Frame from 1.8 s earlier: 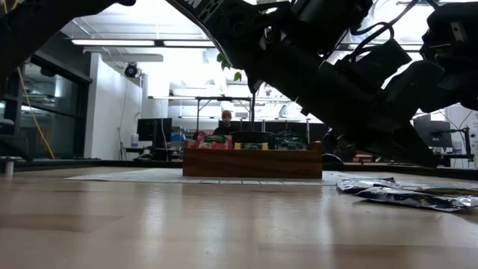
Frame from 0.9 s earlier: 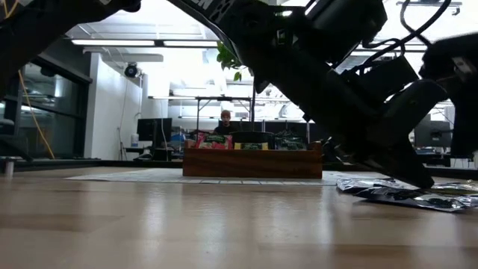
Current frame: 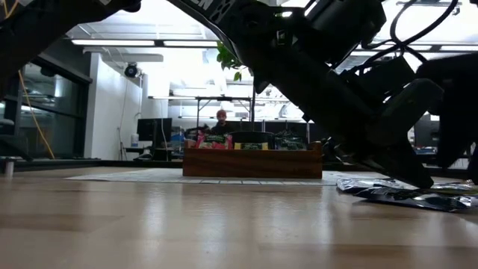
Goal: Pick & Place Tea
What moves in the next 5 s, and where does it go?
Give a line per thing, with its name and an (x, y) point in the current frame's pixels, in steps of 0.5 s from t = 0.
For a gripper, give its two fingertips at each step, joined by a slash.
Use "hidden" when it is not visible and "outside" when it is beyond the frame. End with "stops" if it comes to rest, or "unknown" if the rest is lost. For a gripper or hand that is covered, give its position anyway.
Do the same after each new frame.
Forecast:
yellow tea packet: (445, 191) (446, 191) (448, 191) (456, 194) (455, 194) (454, 194) (454, 194) (434, 190) (430, 182) (431, 172) (370, 104)
robot's left gripper: (423, 195)/(423, 195) (421, 199)/(421, 199) (422, 199)/(422, 199) (454, 171)/(454, 171) (393, 122)/(394, 122) (339, 73)/(339, 73) outside outside outside (181, 23)/(181, 23) (170, 34)/(170, 34)
robot's right gripper: (446, 170)/(474, 186) (440, 184)/(466, 199) (464, 196)/(465, 196) (472, 198)/(473, 198) (477, 200)/(477, 200) (472, 199)/(472, 199) (470, 198)/(470, 198) (448, 191)/(448, 191) (438, 188)/(438, 188) (439, 168)/(439, 168) (380, 93)/(380, 93)

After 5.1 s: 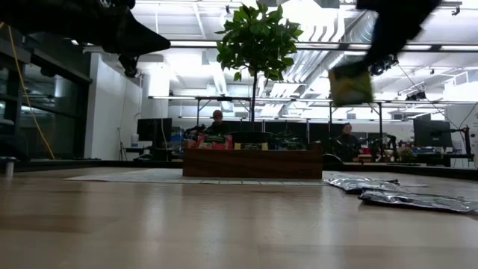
yellow tea packet: (351, 84) (273, 67) (249, 99) (247, 120) (252, 129) (251, 140) (253, 148) (252, 152) stops
robot's left gripper: (170, 35)/(170, 35) (169, 33)/(168, 33) (168, 32)/(168, 32) (168, 31)/(168, 31) (168, 31)/(168, 31) (168, 31)/(168, 31) (168, 31)/(168, 31) (168, 31)/(168, 31) (166, 31)/(166, 31) (176, 60)/(176, 60) (216, 65)/(216, 65)
robot's right gripper: (360, 75)/(360, 75) (282, 58)/(282, 58) (255, 90)/(255, 90) (253, 108)/(253, 108) (258, 116)/(258, 116) (258, 127)/(258, 127) (260, 136)/(261, 137) (259, 133)/(263, 136) (287, 104)/(290, 112) (357, 142)/(356, 151) (392, 168)/(394, 174)

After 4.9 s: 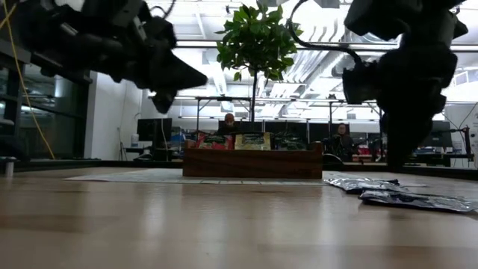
dark tea packet: (373, 186) (373, 186) (373, 186) (373, 186) (373, 185) (376, 183) (383, 182) (383, 182) (383, 182) (383, 182) (403, 188)
robot's left gripper: (207, 67)/(207, 67) (277, 84)/(277, 84) (372, 95)/(372, 95) (368, 157)/(368, 157) (357, 164)/(357, 164) (350, 177)/(350, 177) (352, 185)/(352, 185) (352, 185)/(352, 185) (351, 186)/(352, 186) (352, 186)/(352, 186) (357, 167)/(357, 167)
robot's right gripper: (391, 165)/(392, 172) (405, 153)/(408, 158) (407, 132)/(417, 143) (409, 138)/(418, 151) (405, 134)/(416, 148) (394, 131)/(412, 149) (396, 167)/(418, 184) (375, 166)/(397, 183) (376, 167)/(397, 183) (390, 176)/(391, 177) (405, 185)/(405, 185)

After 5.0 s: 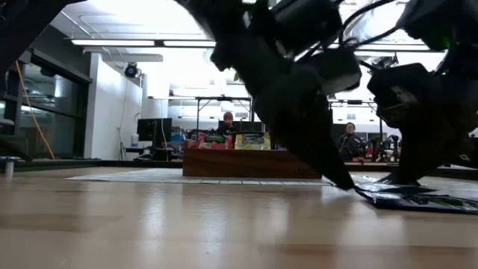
dark tea packet: (403, 188) (402, 188) (371, 154) (341, 120) (313, 93) (294, 90) (291, 98) (289, 120) (290, 138) (291, 144) (291, 148)
robot's left gripper: (357, 167)/(357, 167) (311, 63)/(311, 63) (234, 37)/(234, 37) (193, 48)/(193, 48) (187, 24)/(187, 24) (182, 2)/(182, 2) stops
robot's right gripper: (405, 185)/(405, 185) (411, 186)/(411, 186) (414, 183)/(414, 183) (377, 135)/(377, 135) (320, 79)/(320, 79) (302, 82)/(302, 82) (299, 86)/(299, 86) (292, 108)/(292, 108) (296, 126)/(296, 126) (300, 130)/(301, 130) (302, 124)/(305, 130)

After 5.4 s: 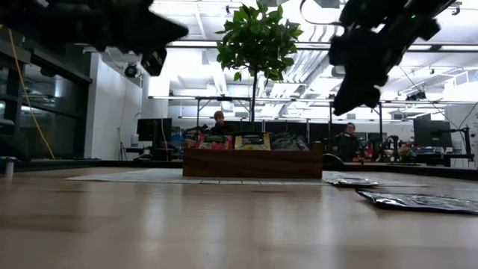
yellow tea packet: (352, 182) (352, 182) (352, 182) (352, 182) (352, 183) (352, 184) (353, 186) (353, 188) stops
dark foil tea packet: (424, 203) (424, 203) (424, 203) (425, 203) (425, 203) (426, 203) (428, 204) (430, 206) stops
robot's left gripper: (188, 17)/(188, 17) (206, 61)/(206, 61) (259, 64)/(259, 64) (291, 110)/(291, 110) (253, 163)/(253, 162) (252, 163)/(252, 163) (252, 162)/(252, 162) (250, 163)/(250, 163) (252, 162)/(252, 162) (268, 143)/(268, 143) (312, 160)/(313, 159)
robot's right gripper: (333, 110)/(334, 116) (361, 118)/(361, 118) (368, 159)/(368, 159) (365, 185)/(365, 185) (362, 179)/(362, 179) (346, 172)/(346, 172) (360, 181)/(360, 181) (366, 190)/(366, 190) (367, 183)/(367, 183) (372, 201)/(372, 201) (374, 210)/(374, 210)

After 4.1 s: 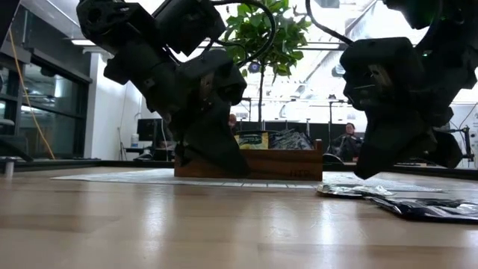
yellow tea packet: (354, 191) (353, 192) (353, 192) (352, 192) (352, 192) (352, 192) (357, 191) (362, 190) (341, 158) (320, 127) (304, 100)
dark foil tea packet: (433, 208) (433, 209) (432, 209) (432, 209) (432, 209) (432, 209) (432, 209) (432, 209) (438, 209) (444, 208) (450, 208)
robot's left gripper: (252, 161)/(252, 161) (276, 135)/(276, 135) (313, 162)/(318, 156) (313, 180)/(338, 147) (303, 190)/(332, 156) (307, 191)/(339, 159) (334, 191)/(367, 158) (343, 181)/(344, 179) (307, 191)/(307, 191) (257, 154)/(257, 154) (272, 85)/(272, 85)
robot's right gripper: (363, 181)/(363, 181) (372, 206)/(372, 206) (375, 210)/(375, 210) (373, 209)/(373, 209) (372, 209)/(372, 209) (370, 208)/(370, 208) (368, 207)/(368, 207) (367, 206)/(367, 206) (364, 176)/(364, 176) (343, 77)/(343, 77) (315, 65)/(314, 81)

